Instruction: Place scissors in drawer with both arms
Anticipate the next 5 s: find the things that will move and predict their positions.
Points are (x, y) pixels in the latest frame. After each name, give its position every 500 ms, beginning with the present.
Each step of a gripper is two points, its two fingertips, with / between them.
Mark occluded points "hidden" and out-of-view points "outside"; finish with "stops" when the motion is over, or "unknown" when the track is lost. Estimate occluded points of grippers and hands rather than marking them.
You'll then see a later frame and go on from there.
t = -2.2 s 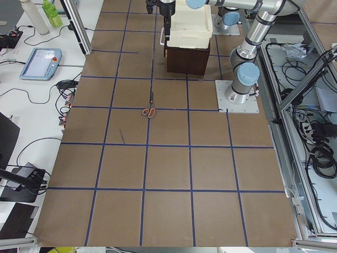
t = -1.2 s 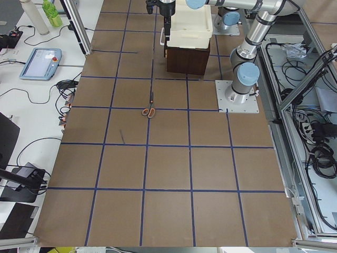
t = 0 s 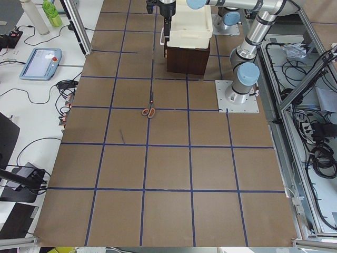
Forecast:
robot's left gripper: (167, 41)/(168, 31) (163, 48)/(169, 38) (155, 67)/(164, 59) (148, 86)/(161, 80) (143, 96)/(157, 93) (143, 103)/(157, 102) (143, 105)/(157, 104) (144, 106)/(157, 106) (144, 106)/(157, 106) (146, 106)/(157, 106) (148, 107)/(154, 107)
robot's right gripper: outside outside (145, 5)/outside (152, 19)/(142, 16) (158, 26)/(148, 25) (161, 29)/(151, 30) (161, 30)/(151, 30) (161, 30)/(151, 31) (163, 30)/(152, 32) (164, 32)/(153, 33) (164, 33)/(153, 35)

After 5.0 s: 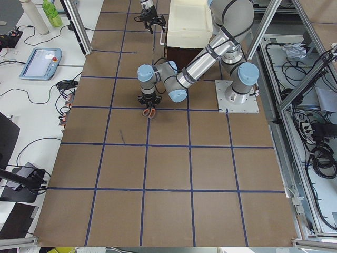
orange-handled scissors: (150, 107) (149, 107) (147, 106) (144, 104) (143, 102) (142, 100) (143, 88) (143, 76) (144, 68) (145, 64) (146, 62)
wooden drawer with white handle: (177, 39) (177, 39) (177, 39) (177, 39) (177, 39) (177, 39) (175, 39) (173, 39) (171, 39) (167, 39) (164, 39)
robot's left gripper: (148, 107)/(154, 107) (147, 106)/(152, 106) (145, 105)/(150, 105) (143, 104)/(148, 104) (142, 102)/(147, 102) (140, 99)/(146, 99) (141, 90)/(146, 90) (141, 73)/(147, 73) (142, 67)/(148, 67) (143, 65)/(148, 65) (144, 62)/(149, 62)
robot's right gripper: (164, 33)/(153, 35) (164, 33)/(153, 35) (164, 33)/(154, 35) (165, 34)/(154, 36) (165, 34)/(154, 36) (164, 34)/(153, 36) (163, 35)/(152, 37) (160, 35)/(149, 36) (157, 35)/(146, 36) (155, 35)/(144, 36) (153, 35)/(142, 36)

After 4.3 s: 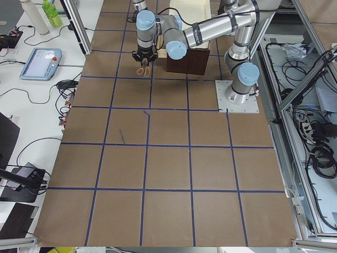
orange-handled scissors: (144, 65) (145, 63) (146, 60) (147, 58) (147, 57) (147, 57) (147, 57) (147, 57) (147, 57) (147, 52) (148, 45)
wooden drawer with white handle: (168, 39) (165, 39) (162, 39) (159, 39) (157, 39) (155, 39) stops
robot's left gripper: (142, 65)/(148, 65) (143, 64)/(148, 64) (144, 59)/(149, 59) (145, 57)/(150, 57) (145, 57)/(150, 57) (145, 57)/(150, 57) (145, 56)/(150, 57) (145, 56)/(150, 57) (145, 56)/(150, 57) (145, 56)/(150, 56) (145, 48)/(150, 48)
robot's right gripper: (155, 35)/(145, 36) (154, 35)/(143, 36) (151, 36)/(140, 37) (148, 36)/(137, 36) (146, 35)/(135, 35) (143, 35)/(133, 36) (142, 36)/(131, 36) (140, 36)/(129, 35) (139, 35)/(128, 35) (138, 31)/(128, 31) (140, 15)/(130, 14)

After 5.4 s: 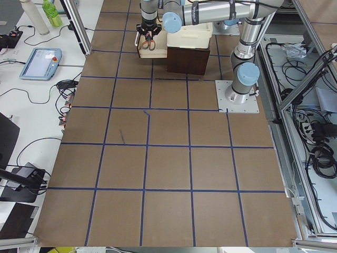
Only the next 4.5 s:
orange-handled scissors: (148, 40) (150, 38) (152, 35) (154, 38) (156, 41) stops
robot's left gripper: (147, 40)/(152, 39) (148, 32)/(152, 32) (151, 33)/(155, 33) (152, 34)/(159, 34) (149, 31)/(162, 30) (146, 37)/(160, 35) (148, 40)/(161, 35) (152, 39)/(160, 30) (153, 39)/(156, 29) (155, 41)/(155, 30)

